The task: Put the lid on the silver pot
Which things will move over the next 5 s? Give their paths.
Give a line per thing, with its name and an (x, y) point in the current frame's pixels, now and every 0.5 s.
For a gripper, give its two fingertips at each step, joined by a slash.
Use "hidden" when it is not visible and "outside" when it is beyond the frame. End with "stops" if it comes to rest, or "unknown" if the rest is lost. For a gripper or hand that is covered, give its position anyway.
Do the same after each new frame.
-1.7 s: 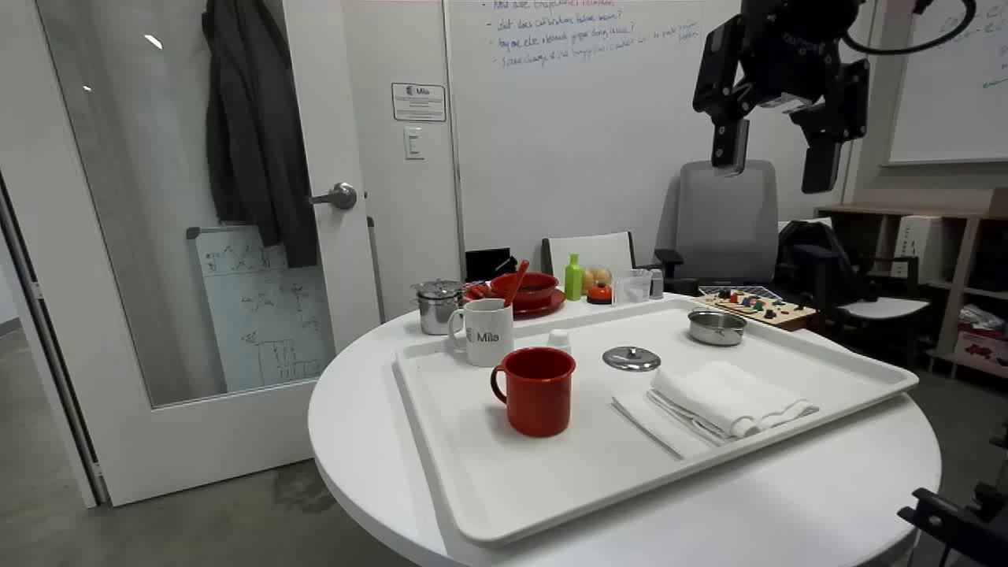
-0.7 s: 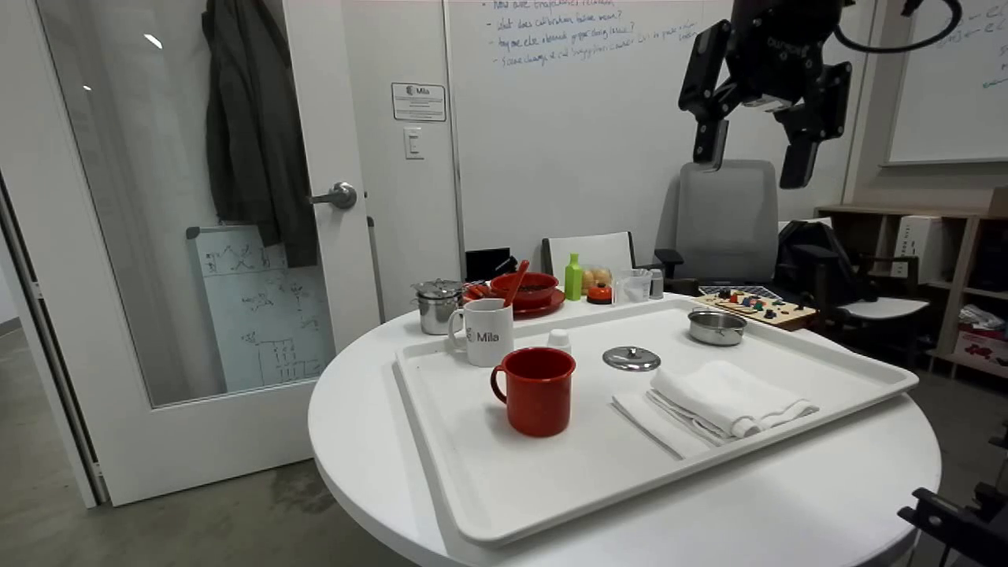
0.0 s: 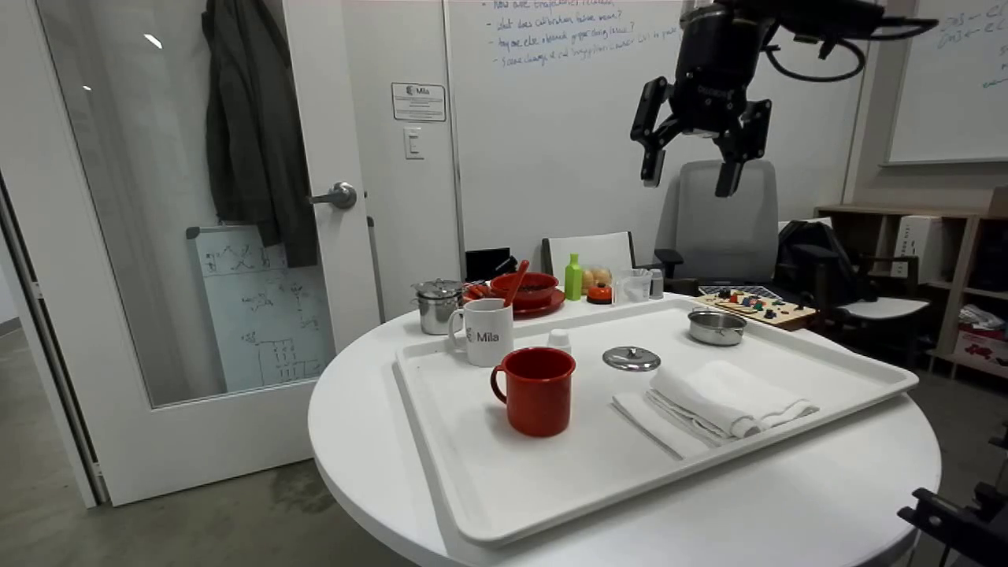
silver pot lid: (632, 358) (632, 358) (632, 358) (632, 358) (632, 358) (632, 358) (632, 358) (632, 358) (629, 358) (623, 348) (623, 314)
gripper: (721, 198)/(654, 189) (686, 218)/(625, 212) (688, 241)/(626, 237) (657, 286)/(600, 282) (654, 309)/(600, 307) (649, 319)/(597, 317) (652, 333)/(602, 332) (647, 342)/(602, 341) (634, 349)/(617, 349) (627, 346)/(617, 346) (625, 304)/(615, 303)

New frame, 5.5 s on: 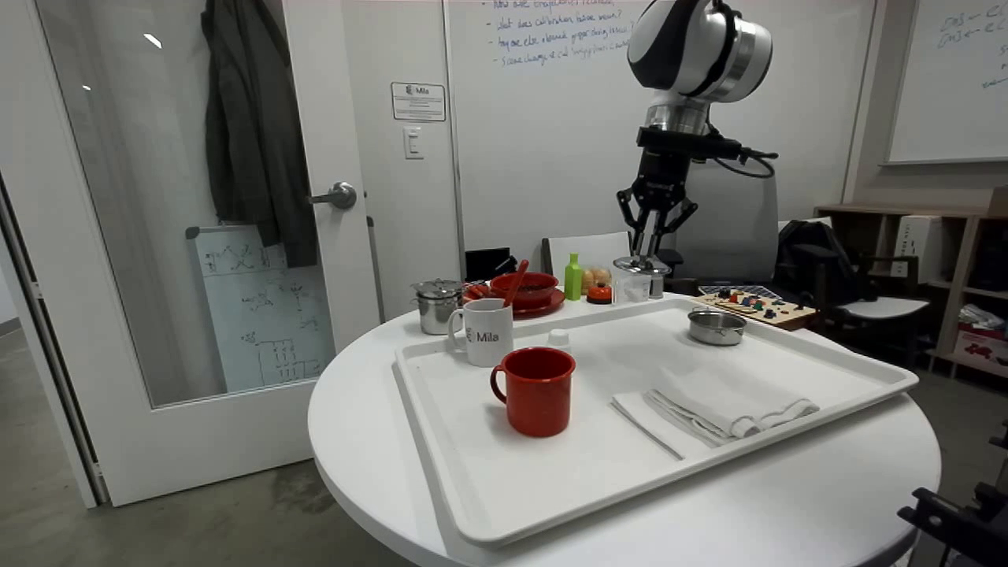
silver pot lid: (639, 265) (662, 268) (682, 279) (694, 289) (701, 295) (704, 300) (711, 307) (714, 316) stops
gripper: (648, 258)/(638, 257) (675, 256)/(664, 254) (692, 274)/(682, 271) (705, 284)/(695, 282) (709, 291)/(699, 288) (713, 297)/(703, 294) (719, 302)/(709, 299) (721, 312)/(711, 309) (724, 312)/(714, 309) (726, 314)/(707, 309) (725, 303)/(681, 292)

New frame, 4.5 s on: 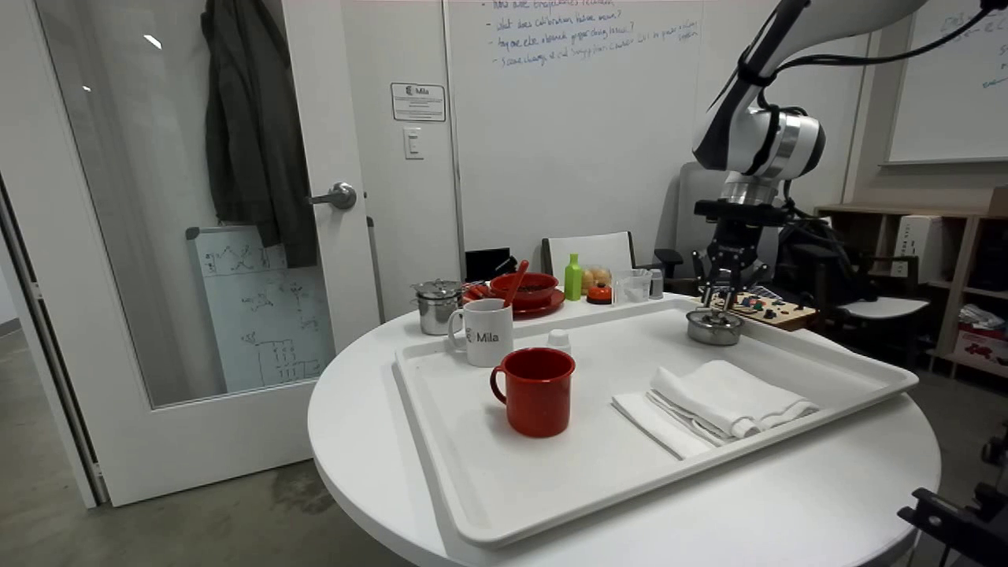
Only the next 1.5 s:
gripper: (725, 313)/(708, 309) (727, 306)/(684, 295) (704, 266)/(651, 256) (701, 230)/(645, 224)

